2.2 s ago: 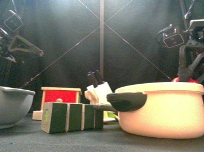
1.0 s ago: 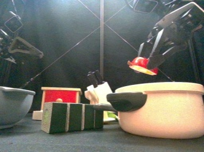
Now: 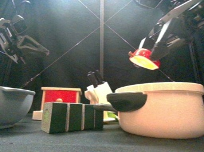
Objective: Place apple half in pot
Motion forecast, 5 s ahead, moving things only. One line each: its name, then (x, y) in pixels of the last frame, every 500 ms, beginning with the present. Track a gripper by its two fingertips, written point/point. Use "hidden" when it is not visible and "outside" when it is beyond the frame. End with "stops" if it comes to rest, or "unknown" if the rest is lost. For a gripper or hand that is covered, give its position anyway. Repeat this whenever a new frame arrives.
red apple half: (145, 59) (132, 46) (134, 41) (144, 53) (150, 65) (155, 76) (159, 78) (163, 81) (154, 70) (151, 71) (152, 78)
left gripper: (47, 54)/(49, 52) (47, 54)/(49, 52) (48, 55)/(50, 54) (47, 57)/(49, 56) (47, 58)/(49, 57) (47, 59)/(48, 57) (47, 59)/(48, 58) (47, 60)/(48, 58) stops
right gripper: (135, 66)/(152, 59) (130, 54)/(133, 42) (133, 50)/(136, 35) (136, 61)/(153, 52) (138, 73)/(165, 67) (140, 83)/(176, 80) (142, 86)/(182, 84) (143, 88)/(188, 88) (137, 78)/(175, 77) (135, 79)/(171, 78) (135, 86)/(174, 84)

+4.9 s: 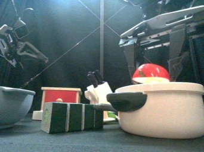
red apple half: (151, 75) (156, 88) hidden (155, 93) hidden hidden hidden hidden hidden hidden hidden
left gripper: (46, 61)/(48, 60) (46, 62)/(47, 61) (45, 63)/(47, 62) (45, 63)/(47, 62) (45, 64)/(46, 62) (44, 64)/(46, 63) (44, 65)/(46, 63) stops
right gripper: (134, 83)/(172, 82) (137, 95)/(179, 94) (138, 102)/(184, 102) (136, 100)/(185, 101) (137, 103)/(188, 103) (137, 105)/(188, 106) (135, 101)/(188, 103) (133, 102)/(188, 103) (130, 104)/(188, 104) (136, 99)/(181, 96) (149, 93)/(173, 87)

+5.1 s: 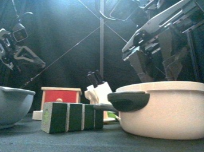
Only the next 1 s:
right gripper: (151, 91)/(171, 85) (153, 90)/(162, 87) (152, 94)/(162, 92)

